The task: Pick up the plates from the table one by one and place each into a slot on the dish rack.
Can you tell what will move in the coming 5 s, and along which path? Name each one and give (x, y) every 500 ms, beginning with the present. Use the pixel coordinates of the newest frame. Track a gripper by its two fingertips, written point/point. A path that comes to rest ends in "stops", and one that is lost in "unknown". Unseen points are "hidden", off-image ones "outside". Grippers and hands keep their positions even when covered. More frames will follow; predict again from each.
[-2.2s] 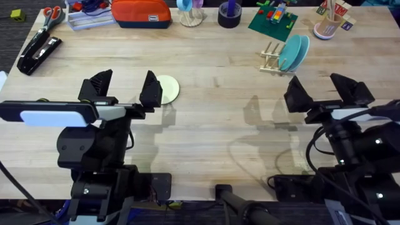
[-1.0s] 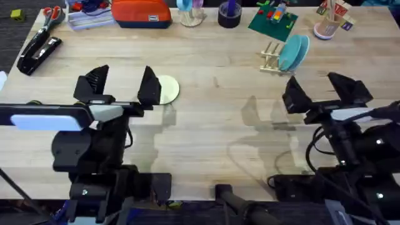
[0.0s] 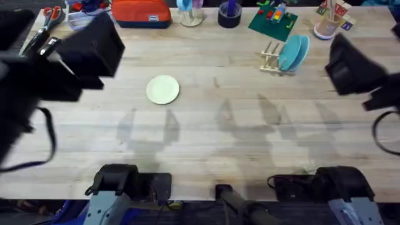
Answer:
robot's left gripper: (29, 9)/(97, 10) outside outside (53, 18)/(112, 17) (52, 17)/(111, 16) (81, 16)/(82, 16) (93, 16)/(93, 16) (128, 49)/(128, 49) (141, 68)/(141, 68) (146, 76)/(146, 76) (153, 77)/(153, 77)
robot's right gripper: (343, 36)/(396, 28) outside outside (346, 2)/(396, 3) (345, 9)/(394, 10) stops

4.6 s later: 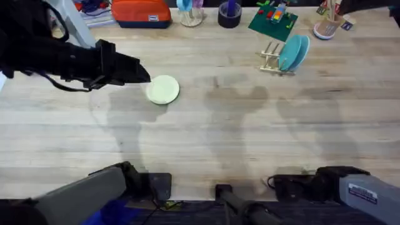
robot's left gripper: (147, 77)/(147, 77) (154, 77)/(154, 77) (155, 78)/(155, 78) (146, 78)/(146, 78) (147, 79)/(147, 79) (149, 82)/(149, 82) (152, 88)/(152, 88) stops
robot's right gripper: (346, 9)/(395, 10) (346, 9)/(395, 10) (346, 9)/(395, 10) (346, 9)/(395, 10) (346, 9)/(395, 10) (346, 9)/(395, 10) (346, 9)/(395, 10) (346, 9)/(394, 10) (308, 15)/(343, 21) (250, 26)/(280, 29) (209, 56)/(234, 53)

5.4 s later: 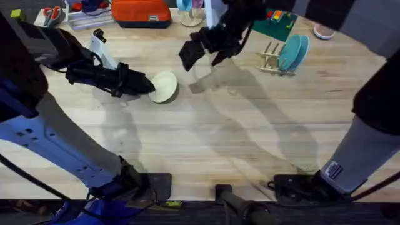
pale green plate: (162, 87) (162, 87) (162, 87) (162, 86) (162, 86) (162, 86) (162, 86) (159, 84) (164, 74) (182, 56) (199, 38)
robot's left gripper: (152, 88)/(152, 88) (152, 88)/(152, 88) (152, 88)/(152, 88) (152, 88)/(152, 88) (152, 88)/(152, 88) (152, 88)/(152, 88) (152, 87)/(152, 87) (149, 87)/(149, 87) (137, 77)/(137, 77) (129, 71)/(129, 71) (123, 77)/(123, 77)
robot's right gripper: (189, 67)/(213, 63) (174, 69)/(198, 64) (165, 73)/(189, 73) (158, 78)/(182, 80) (152, 84)/(175, 85) (150, 81)/(173, 82) (166, 80)/(166, 80) (163, 81)/(163, 81) (162, 67)/(162, 67) (182, 57)/(182, 57) (201, 34)/(201, 34)

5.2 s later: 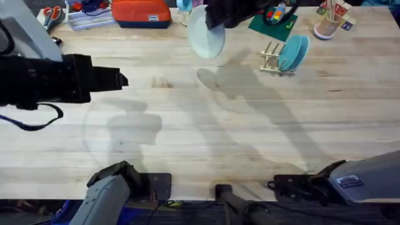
pale green plate: (206, 31) (235, 29) (256, 26) (271, 25) (289, 28) (296, 29) (304, 30) (306, 30) (316, 30) (316, 26) (316, 25)
robot's left gripper: (123, 79)/(123, 79) (123, 79)/(123, 79) (114, 79)/(136, 77) (110, 79)/(141, 77) stops
robot's right gripper: (212, 25)/(212, 25) (244, 18)/(244, 18) (264, 18)/(264, 18) (278, 17)/(278, 17) (300, 23)/(300, 23) (307, 22)/(307, 22) (314, 19)/(314, 19) (317, 18)/(317, 18) (327, 19)/(327, 19) (331, 16)/(331, 16) (328, 14)/(328, 14)

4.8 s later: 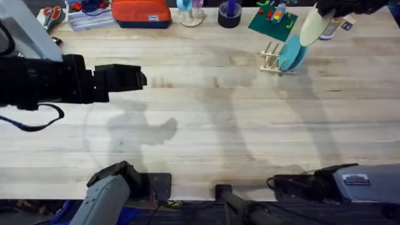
pale green plate: (317, 24) (312, 26) (304, 30) (300, 33) (297, 36) (293, 41) (290, 45) (289, 47) (289, 47) (289, 47) (287, 51)
robot's right gripper: (329, 12)/(329, 12) (323, 17)/(323, 17) (315, 19)/(315, 19) (308, 22)/(308, 22) (304, 28)/(304, 28) (299, 34)/(299, 34) (296, 37)/(296, 37) stops

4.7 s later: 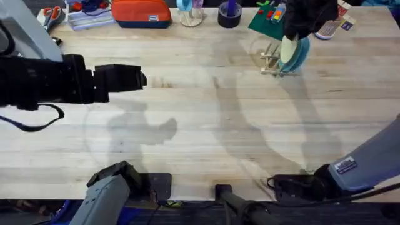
pale green plate: (289, 47) (286, 54) stops
robot's right gripper: (295, 37)/(295, 37) (292, 43)/(292, 43) (290, 47)/(290, 47) (289, 48)/(289, 48) (289, 48)/(289, 48) (288, 50)/(291, 49) (287, 50)/(292, 50) (291, 40)/(298, 39) (303, 30)/(312, 29) (304, 24)/(349, 19) (320, 20)/(371, 17)

